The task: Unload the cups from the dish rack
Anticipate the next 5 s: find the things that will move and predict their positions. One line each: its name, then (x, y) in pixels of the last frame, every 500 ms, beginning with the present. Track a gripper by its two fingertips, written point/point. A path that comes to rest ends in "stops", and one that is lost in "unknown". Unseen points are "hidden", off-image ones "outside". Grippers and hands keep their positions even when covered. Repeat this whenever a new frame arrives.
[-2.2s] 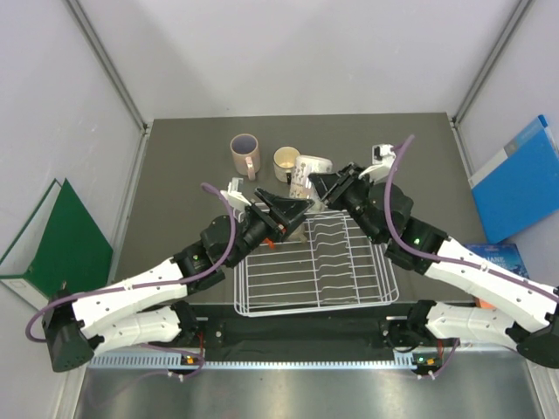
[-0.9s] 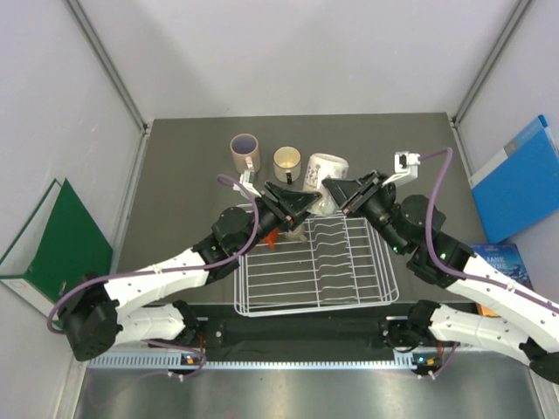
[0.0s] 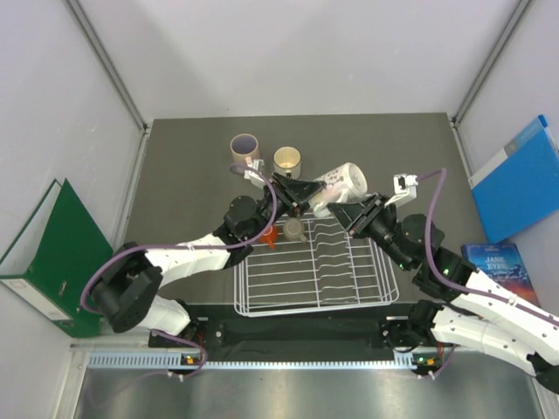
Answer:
white patterned mug with orange interior: (338, 187) (341, 193) (337, 192) (297, 173) (250, 162) (220, 163) (214, 170) (215, 167) (215, 163) stops
robot's left gripper: (324, 190)/(325, 183) (341, 185)/(340, 183) (335, 188)/(335, 187) (299, 174)/(301, 173) (256, 134)/(259, 132) (214, 148)/(217, 147) (220, 162)/(223, 161) (218, 160)/(221, 159) (223, 156)/(226, 155) (198, 149)/(216, 142) (214, 158)/(245, 148)
robot's right gripper: (327, 206)/(330, 207) (319, 225)/(319, 225) (323, 223)/(325, 223) (333, 204)/(344, 202) (332, 199)/(345, 196) (335, 201)/(348, 197) (338, 206)/(351, 202) (336, 212)/(349, 208) (335, 213)/(348, 209) (324, 215)/(355, 207) (306, 229)/(335, 216)

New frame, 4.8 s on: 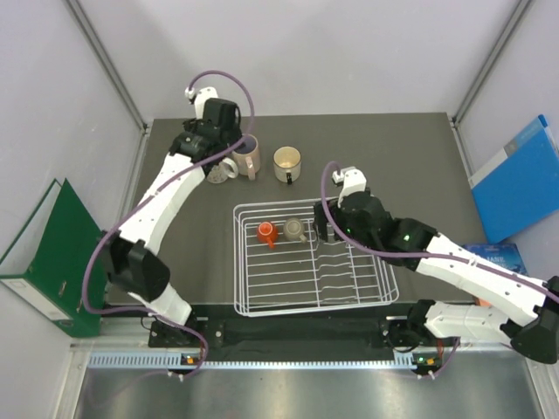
small orange cup: (267, 232) (267, 232) (267, 232) (267, 232) (267, 232) (267, 232) (267, 232) (267, 232) (267, 232) (267, 234) (275, 216)
robot's left gripper: (206, 148)/(231, 140) (211, 173)/(244, 161) (206, 188)/(238, 177) (211, 208)/(242, 197) (199, 212)/(231, 198) (229, 224)/(260, 215) (249, 236)/(278, 230) (250, 234)/(278, 228) (252, 233)/(275, 227) (255, 233)/(273, 228) (260, 211)/(280, 205)
robot's right gripper: (314, 224)/(344, 215) (294, 237)/(322, 221) (281, 238)/(309, 221) (273, 232)/(300, 213) (254, 238)/(279, 218) (308, 184)/(346, 174) (320, 200)/(356, 190) (322, 206)/(358, 195) (324, 209)/(359, 197) (325, 211)/(360, 200) (329, 205)/(365, 195)

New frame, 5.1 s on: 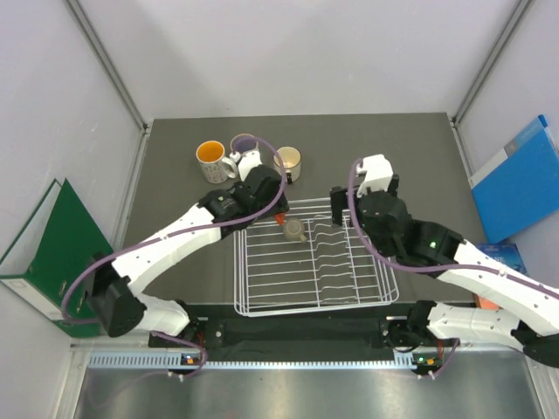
small orange cup: (277, 211) (290, 190) (301, 181) (309, 190) (314, 196) (327, 195) (351, 189) (382, 164) (378, 163) (378, 171) (377, 172)
robot's left gripper: (264, 207)/(284, 202) (289, 198)/(300, 190) (307, 184)/(305, 173) (313, 190)/(310, 181) (319, 198)/(317, 190) (323, 194)/(321, 187) (299, 172)/(303, 160) (271, 195)/(286, 179) (267, 208)/(284, 192) (264, 221)/(283, 204) (265, 221)/(285, 205)
robot's right gripper: (333, 200)/(369, 192) (341, 189)/(368, 185) (328, 210)/(342, 199) (317, 203)/(330, 197) (312, 197)/(320, 193) (314, 196)/(315, 196) (343, 187)/(344, 187) (380, 162)/(381, 162) (369, 159)/(370, 159) (372, 172)/(374, 172) (367, 167)/(379, 170)

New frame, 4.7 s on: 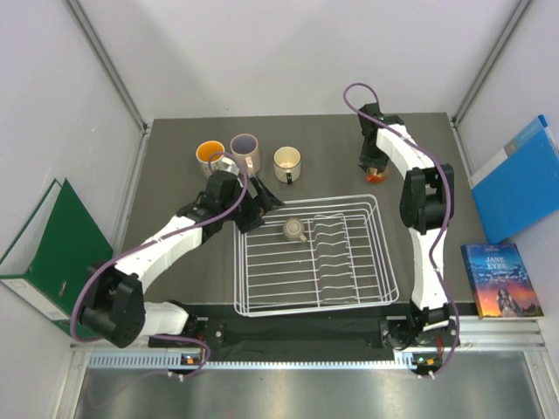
small grey-beige cup: (295, 230) (295, 230) (296, 230) (301, 229) hidden hidden hidden hidden (313, 182) (319, 182) (320, 186)
robot's left gripper: (265, 222)/(284, 206) (267, 224)/(292, 214) (267, 228)/(295, 224) (285, 227)/(314, 226) (291, 227)/(319, 225) (290, 225)/(312, 224) (289, 226)/(309, 225) (289, 201)/(309, 197) (303, 194)/(310, 186) (321, 189)/(320, 182) (322, 196)/(321, 189)
robot's right gripper: (367, 172)/(377, 174) (365, 140)/(386, 147) (346, 160)/(372, 164) (357, 180)/(383, 184) (357, 190)/(382, 192) (357, 196)/(382, 198) (356, 197)/(381, 198) (354, 196)/(378, 197) (338, 206)/(353, 202) (329, 202)/(339, 196) (325, 195)/(334, 191)

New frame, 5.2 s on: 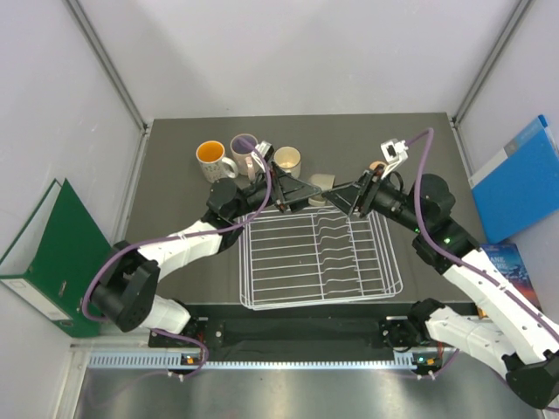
small grey-beige cup: (321, 189) (320, 189) (334, 183) (376, 156) (405, 165) (406, 167) stops
robot's left gripper: (323, 197)/(321, 190) (322, 197)/(320, 190) (326, 192)/(327, 182) (273, 204)/(284, 183) (246, 229)/(267, 210) (244, 229)/(268, 212) (247, 227)/(271, 210) (250, 226)/(273, 209) (248, 224)/(272, 208) (237, 213)/(266, 204) unknown
robot's right gripper: (321, 193)/(330, 189) (322, 191)/(322, 191) (327, 194)/(327, 194) (379, 155)/(379, 155) (395, 153)/(395, 153) (403, 160)/(404, 160) (400, 171)/(400, 171) (396, 165)/(400, 167) (392, 144)/(407, 154) (331, 154)/(366, 155) unknown

